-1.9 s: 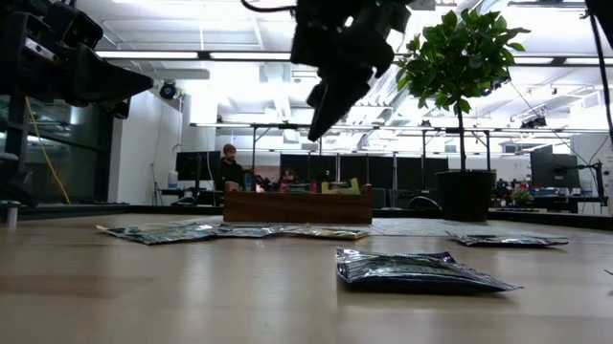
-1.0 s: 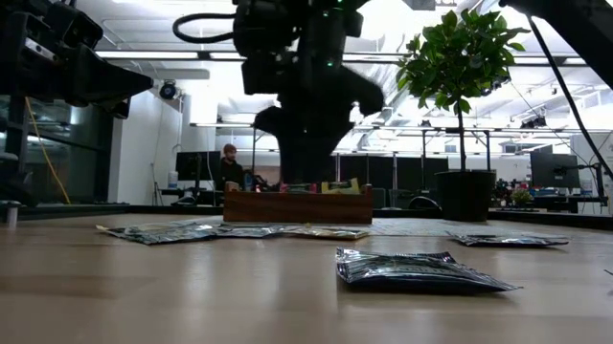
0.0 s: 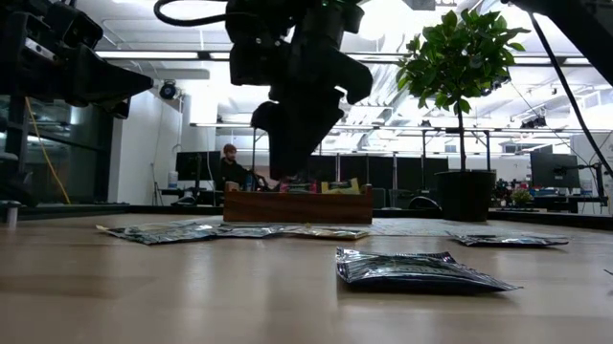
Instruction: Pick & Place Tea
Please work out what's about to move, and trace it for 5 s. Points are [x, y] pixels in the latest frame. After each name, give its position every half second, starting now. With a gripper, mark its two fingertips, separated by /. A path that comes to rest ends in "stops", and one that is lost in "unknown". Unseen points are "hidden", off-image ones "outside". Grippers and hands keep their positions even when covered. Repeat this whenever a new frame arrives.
yellow tea packet: [326, 232] [326, 232] [325, 232] [324, 233] [323, 234] [324, 232] [330, 234] [311, 201] [297, 213] [290, 227] [290, 227]
robot's right gripper: [288, 174]/[275, 178] [324, 213]/[306, 215] [322, 217]/[295, 214] [317, 235]/[288, 230] [316, 232]/[295, 232] [309, 233]/[302, 232] [308, 233]/[308, 233] [306, 169]/[306, 169] [317, 123]/[317, 123] [288, 144]/[287, 144] [291, 190]/[278, 185]

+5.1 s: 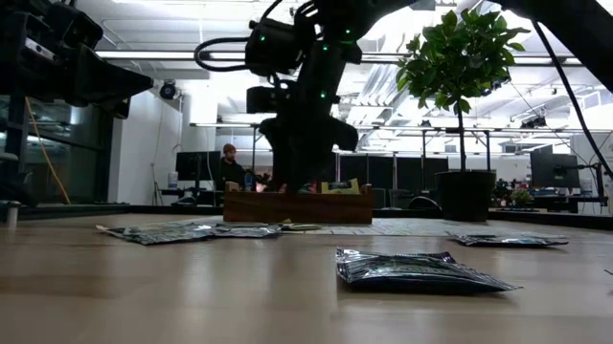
yellow tea packet: [290, 227] [290, 227] [291, 227] [291, 226] [290, 224] [279, 205] [290, 182] [312, 149] [327, 145] [338, 166] [350, 187]
robot's right gripper: [288, 194]/[275, 188] [278, 206]/[266, 201] [278, 228]/[266, 223] [284, 230]/[276, 229] [280, 230]/[279, 229] [269, 211]/[269, 211] [275, 168]/[275, 168] [312, 151]/[312, 151] [326, 131]/[326, 131] [329, 149]/[329, 149] [340, 181]/[340, 181]

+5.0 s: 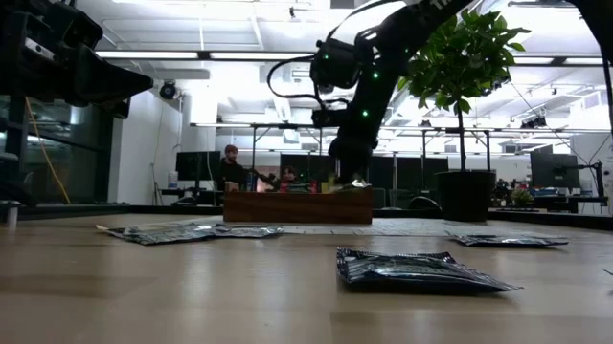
robot's right gripper: [340, 181]/[340, 181] [334, 178]/[334, 178] [333, 184]/[333, 184] [337, 187]/[337, 187] [335, 187]/[335, 187] [333, 191]/[335, 187] [332, 183]/[337, 177] [342, 132]/[348, 131] [411, 125]/[408, 130] [452, 111]/[444, 119] [483, 102]/[474, 111]

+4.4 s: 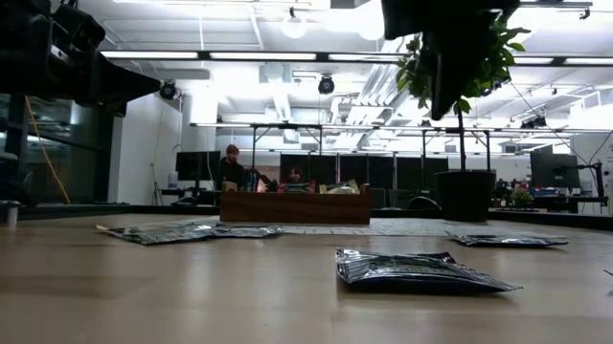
dark foil tea packet: [507, 241] [507, 241] [507, 241] [507, 241] [507, 241] [507, 241] [507, 241] [507, 241] [506, 241] [501, 241] [494, 241]
robot's left gripper: [160, 86]/[160, 86] [160, 86]/[160, 86] [162, 85]/[150, 75] [162, 86]/[147, 69] [168, 94]/[160, 78] [192, 105]/[186, 91] [254, 118]/[246, 107] [319, 145]/[320, 119] [359, 185]/[374, 148] [392, 191]/[411, 152] [417, 191]/[437, 149]
robot's right gripper: [440, 114]/[434, 120] [476, 105]/[468, 112] [503, 76]/[502, 89] [532, 140]/[554, 161] [533, 164]/[541, 173] [541, 178]/[541, 178] [552, 229]/[552, 229] [567, 235]/[567, 235] [567, 257]/[567, 257] [553, 255]/[553, 255] [518, 249]/[518, 249]

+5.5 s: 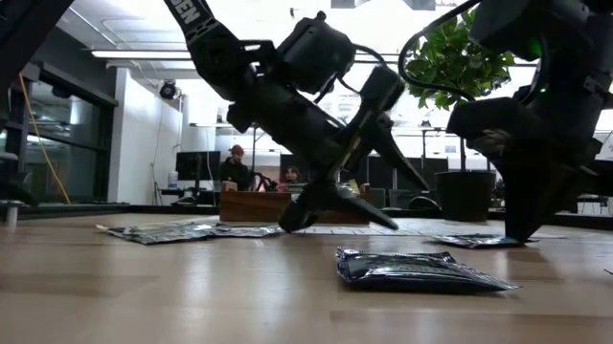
dark foil tea packet: [483, 241] [481, 241] [480, 241] [480, 241] [480, 241] [480, 241] [480, 241] [465, 239] [438, 236] [422, 233] [415, 228]
robot's left gripper: [396, 226]/[423, 190] [397, 238]/[429, 202] [392, 238]/[426, 207] [387, 240]/[421, 211] [387, 240]/[421, 211] [387, 240]/[421, 212] [387, 240]/[421, 211] [387, 240]/[422, 211] [395, 234]/[429, 204] [398, 232]/[427, 205] [409, 217]/[410, 216]
robot's right gripper: [505, 245]/[505, 245] [491, 241]/[491, 241] [483, 238]/[483, 238] [489, 217]/[489, 217] [487, 207]/[487, 207] [488, 205]/[488, 205] [497, 217]/[497, 217] [503, 254]/[503, 254] [463, 255]/[463, 255] [439, 249]/[439, 249] [437, 246]/[437, 246]

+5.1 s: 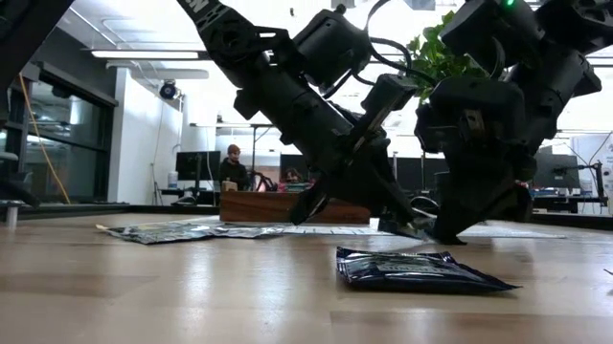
dark foil tea packet: [414, 227] [409, 213] [276, 119] [246, 128] [248, 140] [252, 156] [258, 162] [259, 163] [258, 174] [256, 187] [254, 189]
robot's left gripper: [409, 217]/[409, 217] [396, 204]/[396, 204] [271, 116]/[271, 116] [242, 125]/[242, 125] [245, 136]/[245, 136] [248, 150]/[248, 150] [254, 156]/[254, 156] [254, 157]/[254, 157] [249, 170]/[249, 170] [253, 172]/[251, 173] [259, 161]/[250, 164]
robot's right gripper: [436, 238]/[436, 238] [474, 152]/[474, 152] [471, 110]/[471, 110] [465, 109]/[465, 109] stops

